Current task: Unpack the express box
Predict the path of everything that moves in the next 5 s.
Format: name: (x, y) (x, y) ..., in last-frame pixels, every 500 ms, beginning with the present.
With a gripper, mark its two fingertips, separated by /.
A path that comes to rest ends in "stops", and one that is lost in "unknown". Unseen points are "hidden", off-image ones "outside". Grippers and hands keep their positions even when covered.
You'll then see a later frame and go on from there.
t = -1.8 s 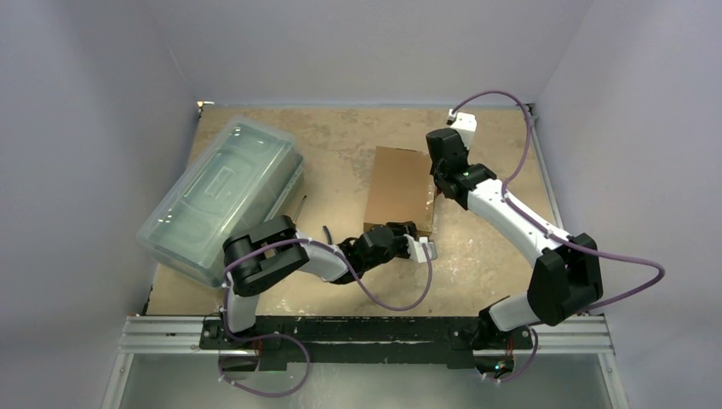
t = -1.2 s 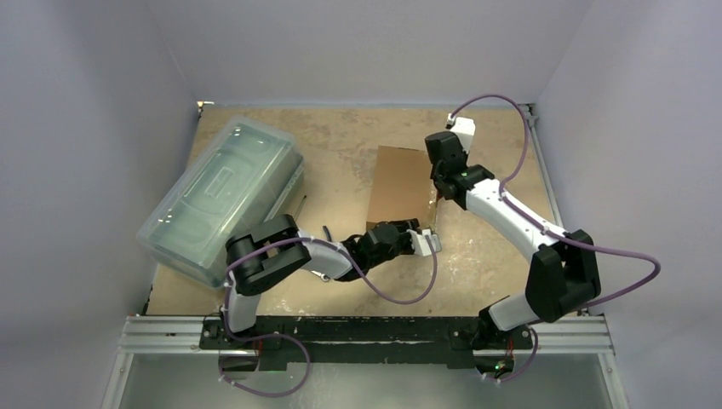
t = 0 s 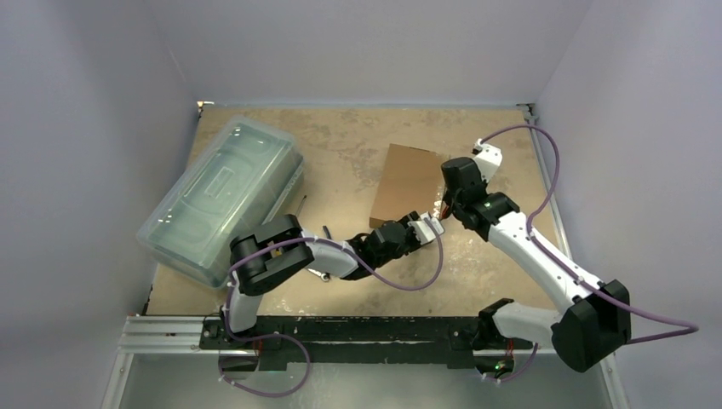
red utility knife: (448, 207) (445, 212) (446, 215) (449, 204) (477, 200) (485, 219) (492, 223) (500, 219) stops
robot's left gripper: (420, 221)/(426, 230) (421, 221)/(426, 229) (421, 221)/(427, 229) (420, 222)/(426, 231) (408, 216)/(421, 233) (390, 179)/(412, 197) (383, 179)/(405, 197) (372, 170)/(396, 187) (367, 163)/(394, 177) (378, 182)/(402, 194) (373, 188)/(396, 197)
robot's right gripper: (451, 191)/(456, 193) (449, 198)/(454, 200) (452, 201)/(456, 203) (452, 190)/(457, 192) (492, 172)/(497, 174) (487, 206)/(491, 206) (499, 209)/(504, 209) (486, 201)/(502, 202) (459, 181)/(480, 187) (434, 188)/(448, 193) (436, 193)/(441, 194)

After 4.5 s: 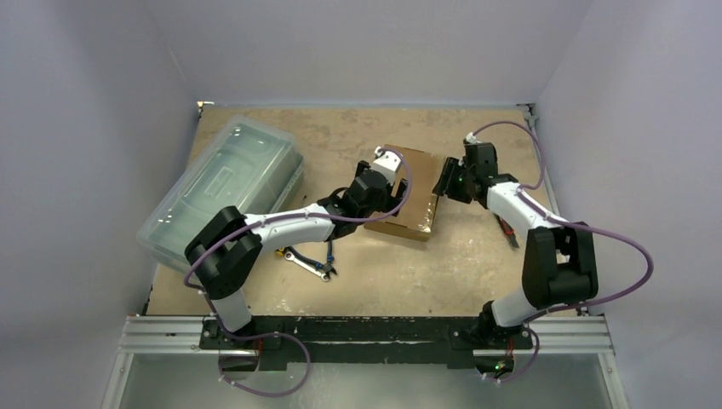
robot's left gripper: (377, 183)/(401, 194) (372, 188)/(395, 197) (371, 183)/(393, 189) (374, 179)/(386, 181) (371, 178)/(380, 179) (371, 178)/(379, 178) (371, 177)/(377, 176) (362, 174)/(380, 180) (400, 235)/(402, 255) (407, 231)/(413, 244) (416, 230)/(420, 237)
robot's right gripper: (434, 190)/(447, 195) (436, 192)/(441, 194) (435, 198)/(443, 200) (439, 198)/(441, 199) (442, 199)/(443, 199) (446, 199)/(448, 200) (435, 208)/(441, 210) (432, 215)/(437, 218) (430, 212)/(438, 216) (431, 212)/(438, 215) (425, 215)/(436, 219)

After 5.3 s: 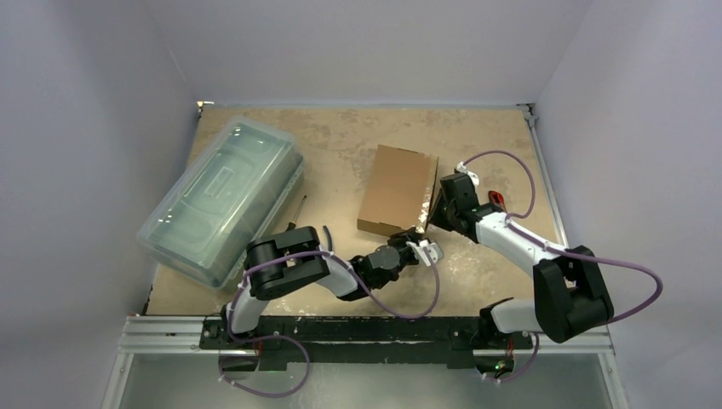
brown cardboard box: (398, 192) (411, 191) (421, 190) (421, 191) (421, 191) (421, 190) (421, 190) (421, 189) (420, 185) (414, 186) (427, 179)
robot's left gripper: (419, 229)/(423, 235) (419, 227)/(423, 232) (401, 218)/(411, 228) (421, 208)/(432, 224) (444, 203)/(452, 219) (447, 203)/(453, 215) (445, 197)/(454, 214) (448, 188)/(457, 204) (441, 176)/(455, 190) (431, 175)/(446, 189) (429, 160)/(446, 179)
robot's right gripper: (427, 219)/(431, 221) (430, 224)/(432, 225) (434, 228)/(443, 235) (461, 174)/(475, 183) (467, 180)/(474, 185) (464, 183)/(470, 187) (461, 186)/(463, 188) (460, 187)/(460, 187) (464, 183)/(464, 183) (460, 188)/(460, 188) (466, 179)/(466, 179)

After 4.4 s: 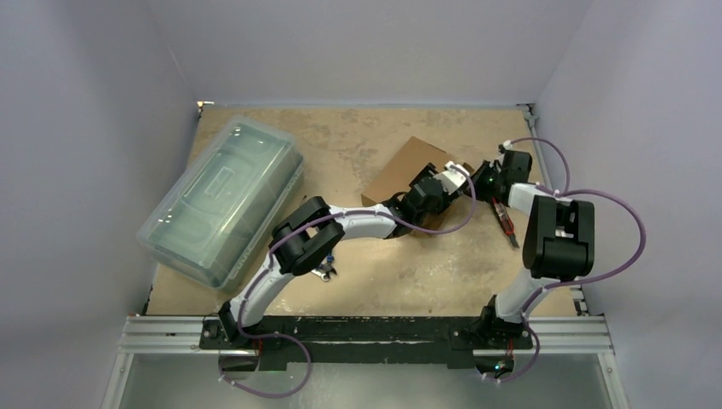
brown cardboard box: (412, 186) (425, 180) (441, 180) (435, 197) (428, 209) (420, 216) (416, 221) (415, 222) stops
robot's left gripper: (431, 176)/(446, 189) (428, 167)/(445, 185) (407, 138)/(432, 158) (417, 179)/(437, 192) (390, 191)/(410, 200) (352, 209)/(376, 218) (360, 212)/(381, 218) (355, 219)/(375, 222) (357, 221)/(377, 225) (402, 195)/(417, 202) (347, 189)/(369, 197)
robot's right gripper: (459, 188)/(459, 188) (464, 186)/(464, 186) (473, 150)/(473, 150) (466, 169)/(466, 169) (447, 175)/(447, 175) (444, 162)/(444, 162) (448, 161)/(450, 161) (482, 166)/(516, 168) (451, 159)/(488, 156) (431, 161)/(466, 160) (397, 185)/(424, 182)

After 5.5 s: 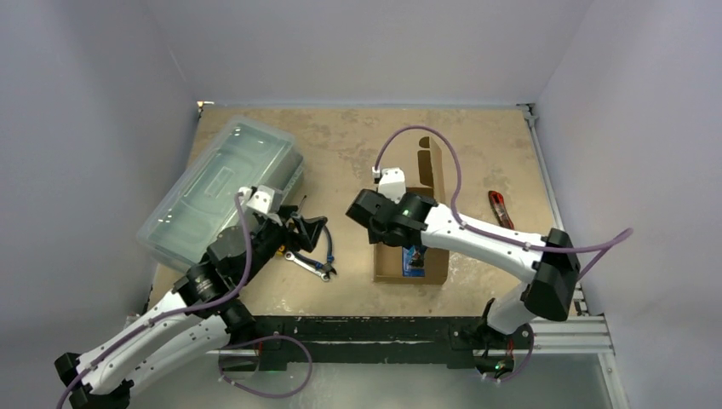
blue blister pack: (420, 244) (420, 244) (420, 244) (420, 244) (420, 244) (418, 243) (413, 240) (393, 210) (350, 189) (328, 184) (329, 186)
robot's left gripper: (302, 206)/(326, 217) (321, 217)/(343, 224) (336, 226)/(355, 229) (338, 225)/(356, 228) (337, 225)/(356, 228) (337, 225)/(355, 228) (338, 221)/(356, 224) (332, 217)/(352, 220) (290, 197)/(312, 201) (265, 200)/(288, 203) (256, 185)/(281, 189)
robot's right gripper: (380, 232)/(404, 229) (403, 247)/(420, 246) (402, 242)/(430, 243) (404, 243)/(435, 244) (405, 241)/(436, 242) (404, 238)/(430, 239) (401, 230)/(425, 230) (389, 196)/(414, 198) (330, 161)/(353, 162) (317, 174)/(340, 173) (318, 113)/(356, 112)

